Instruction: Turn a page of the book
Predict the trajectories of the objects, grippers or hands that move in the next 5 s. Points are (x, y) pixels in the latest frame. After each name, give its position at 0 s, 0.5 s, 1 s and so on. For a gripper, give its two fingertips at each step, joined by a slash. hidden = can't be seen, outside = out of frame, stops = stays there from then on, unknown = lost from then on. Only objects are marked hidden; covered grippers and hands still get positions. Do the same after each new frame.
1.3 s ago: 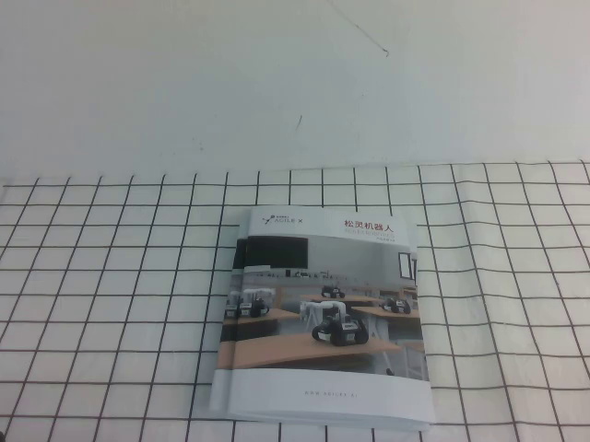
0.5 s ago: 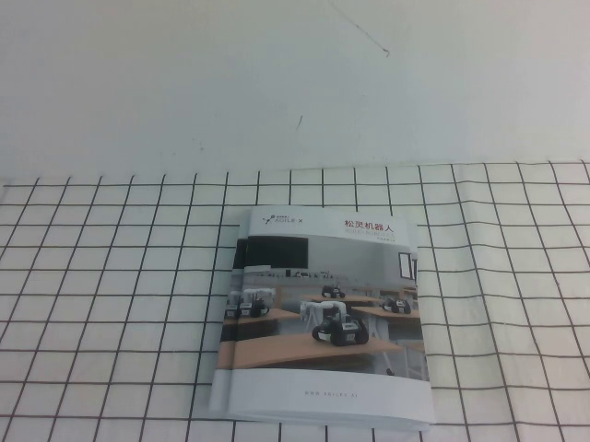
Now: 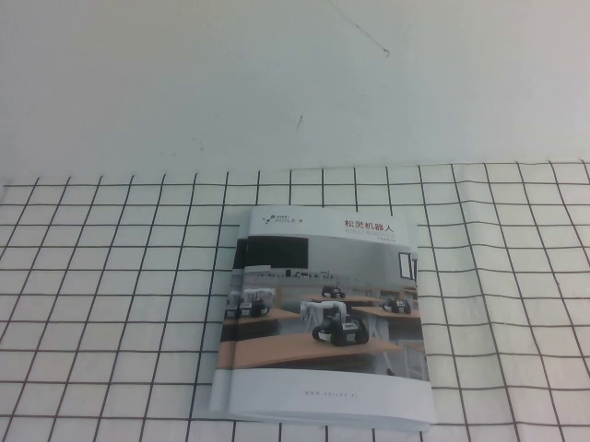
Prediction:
robot's left gripper: outside outside (177, 276)/(177, 276) (231, 290)/(231, 290) (263, 314)/(263, 314) (269, 305)/(269, 305) (273, 308)/(273, 308) (248, 302)/(248, 302) (247, 316)/(247, 316) stops
robot's right gripper: outside outside outside (557, 328)/(557, 328) (439, 305)/(440, 305) (410, 302)/(432, 299) (408, 326)/(430, 325) (407, 329)/(428, 328) (397, 333)/(417, 333) (390, 298)/(410, 297) (392, 309)/(411, 307)

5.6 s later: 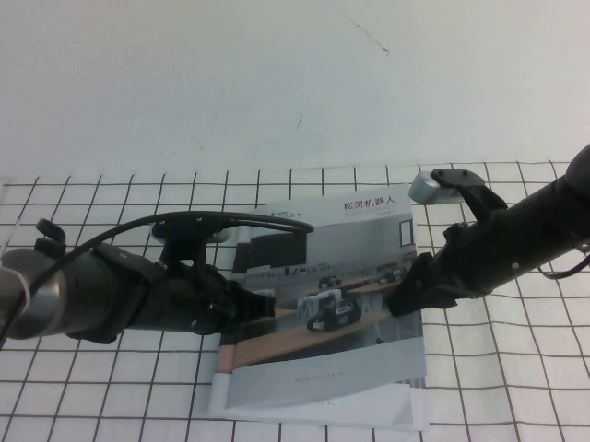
book with robot photo cover: (327, 308) (328, 312) (328, 312) (326, 298) (327, 299) (325, 299) (323, 299) (321, 299) (294, 297) (266, 295) (253, 294)
robot's left gripper: (248, 315)/(248, 315) (247, 315)/(247, 315) (248, 315)/(248, 315) (248, 315)/(248, 315) (245, 279)/(245, 279) (296, 271)/(296, 271) (375, 413)/(375, 413) (306, 345)/(306, 345) (232, 345)/(232, 345) (232, 350)/(232, 350) (243, 333)/(243, 333)
robot's right gripper: (390, 306)/(410, 300) (409, 296)/(432, 292) (396, 304)/(421, 306) (359, 271)/(379, 276) (347, 239)/(364, 245) (318, 211)/(332, 219) (266, 215)/(280, 218) (244, 213)/(255, 213) (252, 239)/(256, 235) (324, 323)/(324, 323) (324, 334)/(324, 334)

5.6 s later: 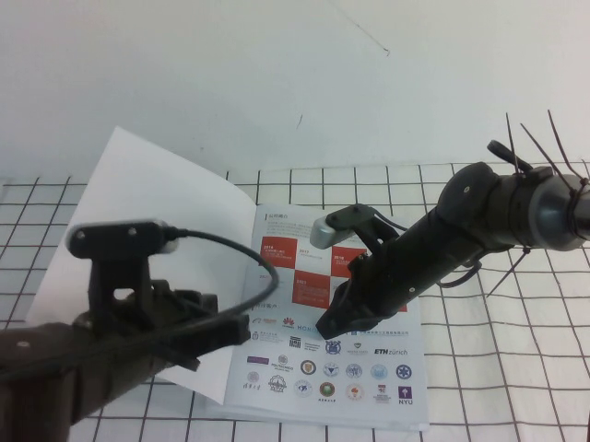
book with robot photo cover: (236, 294) (249, 313) (233, 298) (232, 297) stops
robot's left gripper: (214, 299)/(214, 299) (213, 370)/(213, 370) (216, 286)/(216, 286) (188, 218)/(188, 218) (190, 420)/(190, 420) (26, 383)/(26, 383) (21, 396)/(21, 396) (14, 410)/(15, 410) outside outside outside
robot's right gripper: (324, 336)/(324, 336) (325, 336)/(325, 336) (366, 249)/(366, 249) outside outside outside outside stops

